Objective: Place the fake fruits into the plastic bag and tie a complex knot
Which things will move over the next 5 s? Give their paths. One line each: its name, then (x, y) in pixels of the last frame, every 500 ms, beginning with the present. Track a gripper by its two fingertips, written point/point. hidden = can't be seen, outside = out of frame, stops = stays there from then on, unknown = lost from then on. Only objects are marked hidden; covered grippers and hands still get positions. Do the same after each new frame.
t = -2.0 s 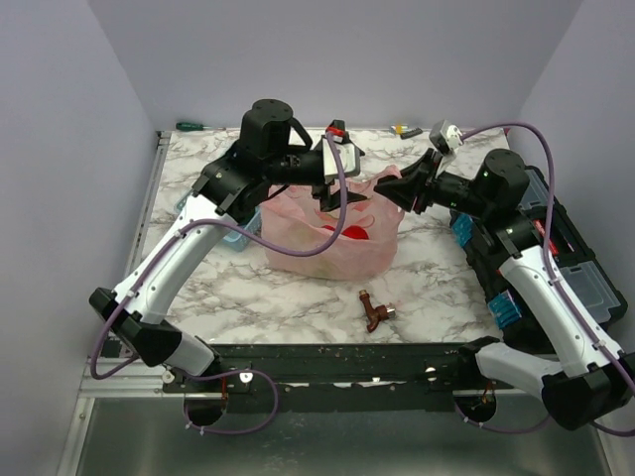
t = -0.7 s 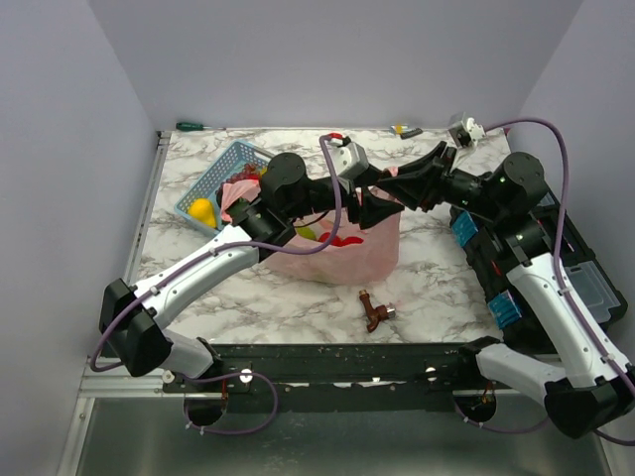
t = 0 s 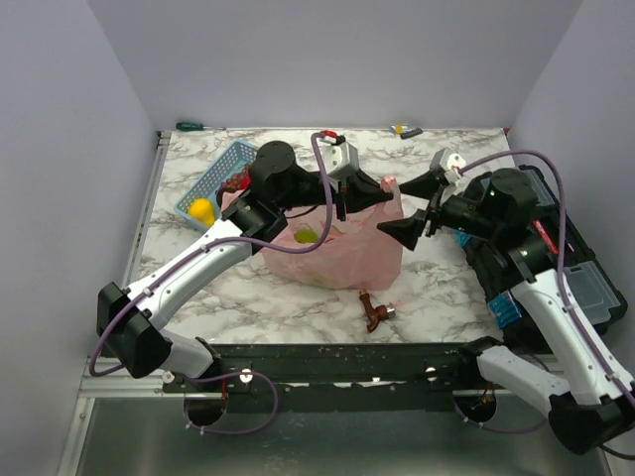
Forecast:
pink plastic bag: (333, 239) (337, 243) (337, 243) (340, 244) (339, 254) (333, 253) (326, 252) (325, 252) (322, 252) (322, 255) (326, 257)
robot's left gripper: (394, 194)/(394, 195) (386, 182)/(388, 198) (334, 166)/(336, 195) (316, 248)/(316, 248) (318, 268)/(318, 268) (319, 207)/(329, 245) (358, 183)/(365, 224) (364, 198)/(364, 198) (365, 190)/(365, 191) (358, 190)/(359, 190) (306, 201)/(315, 239)
robot's right gripper: (378, 223)/(395, 188) (366, 213)/(366, 211) (370, 215)/(370, 214) (355, 193)/(355, 193) (355, 222)/(355, 221) (352, 211)/(352, 211) (348, 219)/(348, 219) (352, 235)/(360, 213) (332, 211)/(350, 189) (338, 218)/(338, 217) (335, 228)/(335, 228)

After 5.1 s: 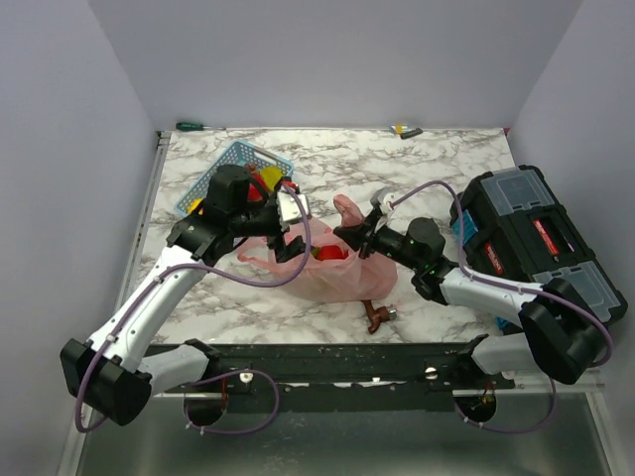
pink plastic bag: (326, 258) (335, 258) (336, 247) (335, 250) (330, 252) stops
robot's left gripper: (308, 208)/(316, 247) (334, 267)/(335, 276) (337, 250)/(337, 251) (330, 242)/(335, 259) (257, 227)/(278, 261) (262, 268)/(270, 284) (276, 252)/(276, 252) stops
robot's right gripper: (334, 229)/(334, 229) (333, 229)/(333, 229) (314, 211)/(325, 203) (328, 219)/(329, 219) (330, 220)/(330, 219) (329, 221)/(330, 221) (334, 221)/(334, 221) (328, 221)/(348, 199) (319, 243)/(331, 200) (290, 263)/(297, 218) (290, 278)/(292, 228)

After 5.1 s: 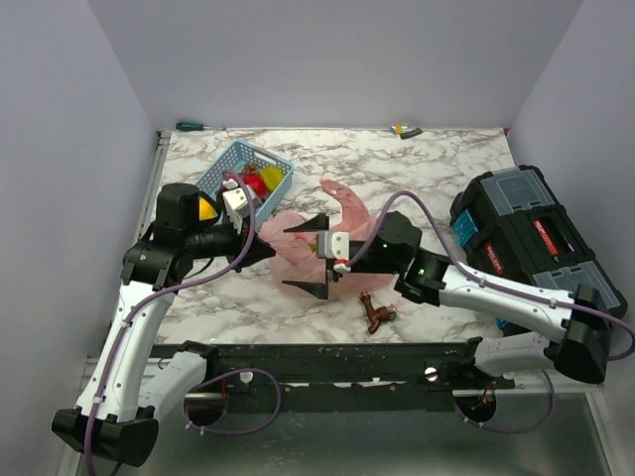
robot's left gripper: (277, 251)/(277, 251) (276, 256)/(277, 258) (258, 243)/(263, 280) (279, 236)/(281, 258) (290, 250)/(290, 250) (291, 239)/(292, 239) (286, 226)/(286, 226) (263, 218)/(277, 247) (282, 223)/(293, 253) (299, 237)/(299, 238) (294, 234)/(294, 234)
robot's right gripper: (282, 280)/(283, 232) (279, 261)/(281, 242) (285, 255)/(285, 255) (284, 257)/(284, 257) (276, 259)/(283, 230) (285, 262)/(287, 256) (290, 254)/(291, 250) (293, 258)/(294, 257) (292, 253)/(292, 253) (290, 257)/(295, 245) (307, 293)/(307, 256)

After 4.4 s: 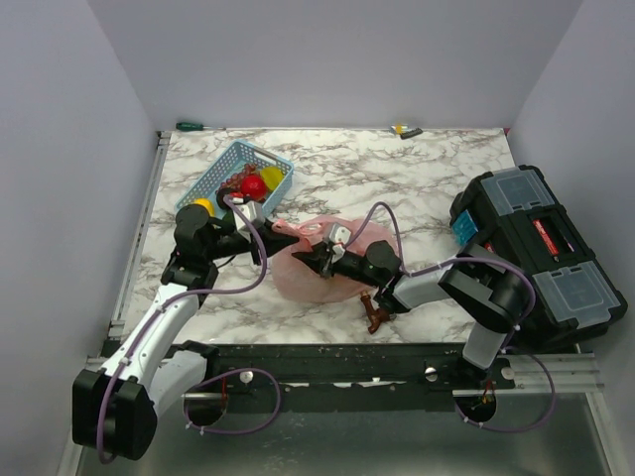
robot's left gripper: (300, 236)/(300, 238) (294, 233)/(294, 233) (294, 238)/(294, 238) (293, 242)/(293, 242) (292, 243)/(292, 243) (293, 244)/(293, 244) (296, 240)/(296, 240) (298, 241)/(298, 241) (311, 259)/(311, 260) (322, 226)/(322, 226) (324, 225)/(326, 235)
robot's right gripper: (291, 252)/(292, 251) (301, 284)/(305, 248) (332, 239)/(341, 200) (347, 230)/(351, 198) (349, 206)/(351, 174) (346, 218)/(345, 190) (335, 242)/(328, 218) (321, 246)/(316, 233) (318, 228)/(319, 227) (325, 241)/(325, 233) (323, 238)/(323, 237)

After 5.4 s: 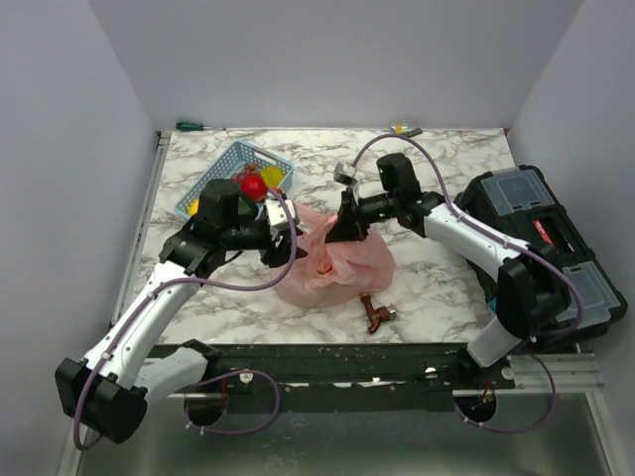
pink plastic bag: (332, 260) (332, 262) (332, 261) (331, 259) (330, 259) (331, 260) (331, 260) (331, 260) (335, 256) (339, 254) (345, 253)
robot's left gripper: (304, 235)/(308, 252) (323, 238)/(323, 238) (330, 231)/(330, 232) (288, 194)/(297, 220) (288, 201)/(291, 214) (285, 213)/(286, 224) (288, 217)/(288, 220) (307, 243)/(307, 243) (331, 259)/(331, 259) (328, 244)/(329, 244) (336, 240)/(336, 241)

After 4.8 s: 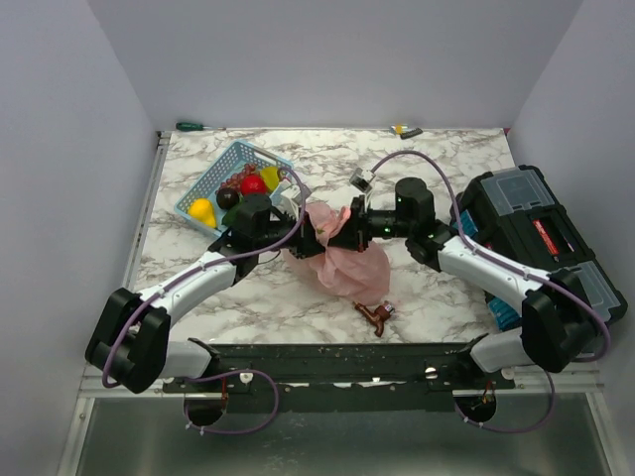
pink plastic bag: (341, 255) (350, 250) (350, 250) (350, 250) (343, 253) (327, 259) (321, 263) stops
robot's left gripper: (333, 244)/(333, 244) (337, 239)/(337, 239) (336, 241)/(336, 241) (335, 239)/(335, 239) (341, 233)/(341, 233) (331, 240)/(331, 240) (335, 253)/(335, 253) (347, 247)/(347, 247) (344, 244)/(344, 244) (344, 243)/(344, 243) (345, 239)/(345, 239)
robot's right gripper: (322, 241)/(322, 241) (348, 215)/(357, 196) (367, 198)/(382, 182) (373, 181)/(382, 171) (351, 240)/(357, 232) (319, 251)/(326, 238) (332, 249)/(339, 237) (313, 248)/(320, 239) (327, 254)/(336, 241) (357, 229)/(363, 222) (343, 250)/(350, 242)

